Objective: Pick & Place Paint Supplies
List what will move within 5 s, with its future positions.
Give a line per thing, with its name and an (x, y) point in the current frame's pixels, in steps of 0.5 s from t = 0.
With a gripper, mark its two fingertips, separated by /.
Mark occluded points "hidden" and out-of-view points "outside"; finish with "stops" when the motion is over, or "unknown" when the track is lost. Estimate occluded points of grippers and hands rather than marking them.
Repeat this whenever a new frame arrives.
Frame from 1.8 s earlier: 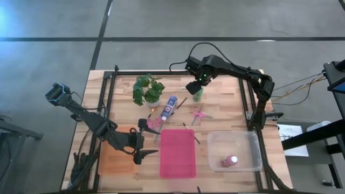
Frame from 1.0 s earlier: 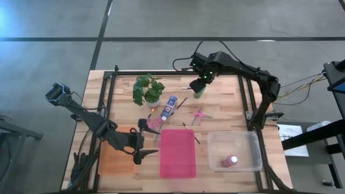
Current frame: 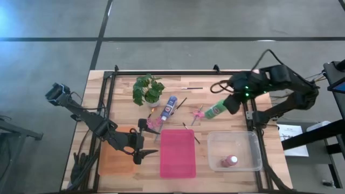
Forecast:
green paint bottle: (217, 109) (222, 124) (225, 136) (229, 140) (234, 144) (239, 147) hidden hidden hidden hidden hidden
robot's right gripper: (223, 104)/(226, 102) (229, 119)/(231, 117) (233, 130)/(236, 127) (236, 135)/(238, 132) (238, 138)/(241, 136) (245, 143)/(248, 140) (246, 148)/(249, 146) (245, 152)/(248, 149) stops

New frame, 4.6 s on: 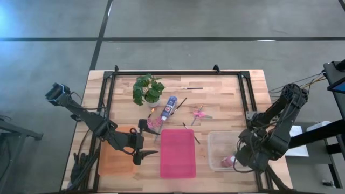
robot's left gripper: (161, 135)/(158, 152) (161, 135)/(158, 152) (161, 135)/(158, 152) (161, 135)/(158, 152) (161, 135)/(158, 152) (164, 138)/(160, 154) (155, 122)/(158, 137) (154, 107)/(162, 116) (161, 109)/(167, 115) (169, 106)/(175, 112) (169, 104)/(176, 110)
robot's right gripper: (244, 151)/(247, 148) (244, 150)/(247, 147) (243, 151)/(248, 146) (239, 147)/(245, 141) (230, 134)/(234, 128) (211, 119)/(214, 110) (203, 110)/(206, 102) (198, 116)/(201, 108) (197, 118)/(200, 110) (195, 123)/(197, 115) (195, 129)/(197, 120)

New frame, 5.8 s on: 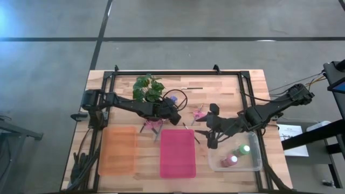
blue paint bottle: (169, 108) (170, 108) (172, 109) (174, 110) (181, 106) (187, 105) (189, 109) (191, 111) (192, 113) (194, 116) (198, 117)
robot's left gripper: (168, 105)/(175, 111) (167, 107)/(174, 113) (168, 108)/(174, 113) (171, 109)/(175, 113) (179, 104)/(183, 108) (184, 106)/(188, 110) (188, 109)/(190, 112) (188, 110)/(190, 114) (190, 113)/(191, 117) (194, 116)/(195, 119) (197, 118)/(197, 121)
robot's right gripper: (195, 131)/(196, 121) (195, 132)/(196, 123) (196, 133)/(196, 124) (196, 133)/(196, 124) (198, 139)/(197, 129) (200, 145)/(197, 136) (190, 137)/(190, 134) (190, 137)/(190, 134) (188, 140)/(188, 136) (186, 141)/(186, 139) (186, 140)/(186, 138)

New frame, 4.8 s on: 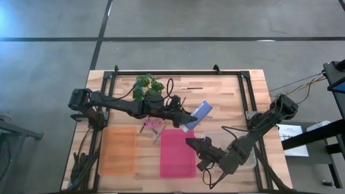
blue paint bottle: (197, 116) (198, 118) (198, 119) (198, 120) (198, 120) (198, 120) (198, 119) (198, 118) (198, 117) (198, 117) (203, 111)
robot's left gripper: (196, 117)/(197, 120) (197, 119)/(198, 122) (197, 121)/(197, 124) (197, 122)/(197, 125) (197, 123)/(197, 127) (197, 123)/(197, 126) (197, 123)/(197, 126) (196, 122)/(197, 126) (197, 119)/(198, 127) (194, 104)/(194, 116) (169, 94)/(168, 111)
robot's right gripper: (186, 141)/(186, 138) (185, 137)/(185, 135) (184, 134)/(184, 132) (183, 131)/(183, 129) (184, 131)/(183, 129) (184, 130)/(183, 129) (184, 130)/(183, 130) (184, 130)/(183, 130) (184, 130)/(183, 129) (183, 131)/(183, 130) (186, 125)/(187, 124)

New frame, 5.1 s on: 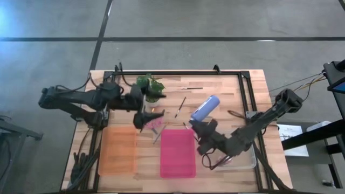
blue paint bottle: (205, 109) (219, 100) (220, 101) (221, 114) (220, 129) (220, 135) (219, 139) (218, 142) (217, 143) stops
robot's left gripper: (166, 98)/(164, 116) (163, 113)/(160, 134) (160, 113)/(158, 134) (159, 117)/(156, 138) (159, 120)/(157, 140) (160, 121)/(157, 141) stops
robot's right gripper: (189, 122)/(189, 120) (205, 105)/(208, 101) (213, 102)/(216, 98) (218, 113)/(220, 109) (220, 131)/(221, 126) (224, 132)/(224, 128) (222, 137)/(221, 132) (219, 140)/(219, 136) (218, 141)/(217, 137) (217, 143)/(217, 139) (216, 145)/(216, 140)

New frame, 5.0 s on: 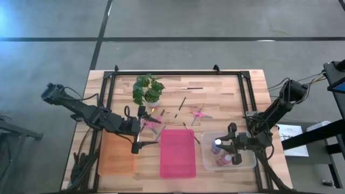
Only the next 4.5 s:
blue paint bottle: (216, 146) (217, 146) (217, 146) (217, 146) (214, 144) (211, 141) (207, 140) (207, 147) (205, 149) (204, 150)
robot's left gripper: (161, 123)/(158, 142) (163, 124)/(160, 144) (167, 127)/(165, 146) (172, 131)/(169, 150) (172, 131)/(170, 150) (174, 135)/(170, 153) (188, 142)/(186, 156) (191, 140)/(191, 145) (193, 143)/(193, 143) (193, 148)/(193, 148)
robot's right gripper: (216, 145)/(216, 140) (218, 145)/(217, 140) (218, 145)/(217, 141) (218, 146)/(217, 141) (218, 147)/(218, 142) (223, 149)/(223, 143) (217, 143)/(217, 136) (218, 151)/(217, 145) (214, 154)/(213, 148) (212, 155)/(211, 149)

